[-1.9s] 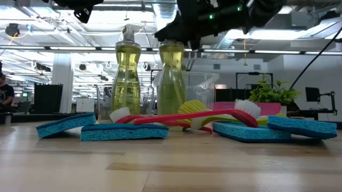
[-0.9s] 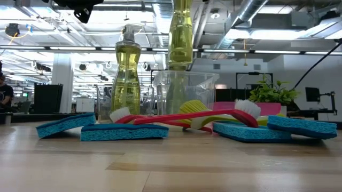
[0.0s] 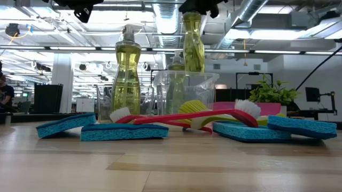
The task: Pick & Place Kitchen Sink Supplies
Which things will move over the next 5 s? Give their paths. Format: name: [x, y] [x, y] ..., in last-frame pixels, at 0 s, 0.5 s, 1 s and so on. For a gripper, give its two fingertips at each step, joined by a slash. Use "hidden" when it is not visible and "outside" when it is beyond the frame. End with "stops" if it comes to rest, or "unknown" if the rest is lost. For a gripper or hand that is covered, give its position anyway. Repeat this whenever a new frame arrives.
yellow soap pump bottle: [193, 38] [192, 51] [190, 72] [188, 81] [190, 86] stops
left gripper: outside outside outside outside outside outside outside outside [108, 7]/[106, 3] [113, 17]/[110, 13] [109, 26]/[107, 23]
right gripper: [179, 10]/[183, 13] [177, 21]/[182, 23] [174, 39]/[178, 41] [172, 51]/[176, 52] [177, 60]/[181, 61] [178, 61]/[185, 61] [183, 55]/[195, 54] [192, 45]/[198, 46] [190, 29]/[184, 24] [194, 26]/[189, 19] [219, 18]/[217, 7]

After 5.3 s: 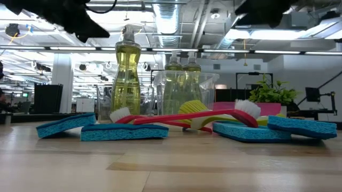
left gripper: [109, 36]/[106, 33] [120, 40]/[116, 37] [123, 36]/[120, 33] [126, 31]/[122, 28] [126, 32]/[123, 30] [132, 32]/[131, 33] [139, 27]/[140, 33] stops
right gripper: [237, 24]/[235, 13] [232, 20]/[229, 11] stops

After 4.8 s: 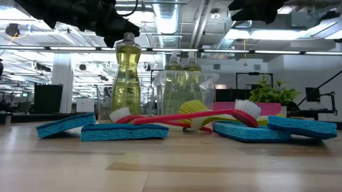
yellow soap pump bottle: [127, 78] [127, 78] [129, 74] [132, 71] [134, 68] [134, 67] [136, 64] [144, 41] [163, 19] [172, 25] [172, 35]
left gripper: [139, 28]/[139, 35] [139, 29]/[139, 34] [140, 25]/[140, 31] [140, 22]/[141, 28] [141, 19]/[141, 25] [141, 18]/[141, 25] [141, 14]/[142, 20] outside outside [154, 0]/[154, 0] [159, 0]/[160, 1]

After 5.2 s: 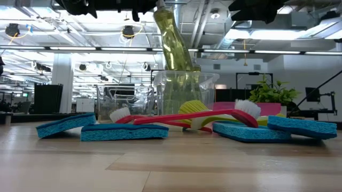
yellow soap pump bottle: [172, 39] [170, 49] [170, 57] [171, 68] [173, 80] [173, 82] [172, 83] [177, 84] stops
left gripper: [162, 0]/[162, 2] [166, 5]/[165, 8] [169, 10]/[167, 15] [173, 20]/[171, 25] [177, 35]/[175, 39] [176, 37]/[174, 42] [175, 39]/[173, 43] [176, 38]/[172, 43] outside outside outside

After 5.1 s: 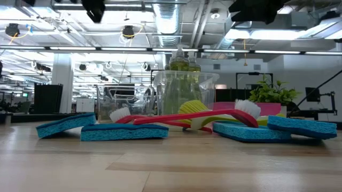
red dish brush: [199, 114] [199, 114] [199, 114] [199, 114] [199, 114] [199, 114] [199, 114] [199, 114] [199, 114] [203, 117] [213, 124]
yellow-green dish brush: [230, 116] [230, 116] [230, 116] [230, 116] [230, 116] [230, 116] [230, 116] [230, 116] [230, 116] [234, 117] [243, 121]
blue sponge: [251, 132] [251, 132] [251, 132] [251, 132] [251, 132] [251, 132] [251, 132] [251, 132] [251, 132] [255, 132] [263, 134]
blue sponge: [302, 127] [302, 127] [302, 127] [302, 127] [302, 127] [302, 127] [302, 127] [302, 127] [302, 127] [305, 127] [313, 127]
right gripper: [231, 20]/[229, 10] [217, 37]/[215, 32] [205, 52]/[203, 50] [201, 55]/[199, 52] [197, 51]/[195, 48] [194, 52]/[192, 49] [186, 46]/[184, 43] [192, 60]/[190, 57] [203, 79]/[200, 77] [209, 101]/[199, 98] [221, 111]/[207, 106]

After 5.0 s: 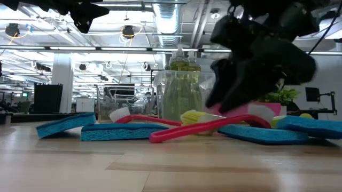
red dish brush: [213, 124] [221, 125] [221, 125] [219, 125] stops
blue dish brush: hidden hidden hidden hidden [209, 102] [216, 68] [223, 33] [239, 25] [242, 60] [243, 78] hidden
left gripper: [110, 11]/[103, 1] [110, 11]/[103, 1] [110, 11]/[103, 1] [110, 11]/[104, 1] [111, 11]/[104, 1] [112, 8]/[106, 0] [113, 5]/[107, 0] stops
right gripper: [221, 111]/[207, 106] [221, 114]/[216, 108] [219, 113]/[216, 108] [217, 111]/[214, 107] [215, 110]/[212, 106] [220, 74]/[217, 71] [225, 38]/[222, 36] [237, 28]/[234, 27] [240, 62]/[237, 60] [238, 85]/[234, 83] [236, 93]/[231, 92]

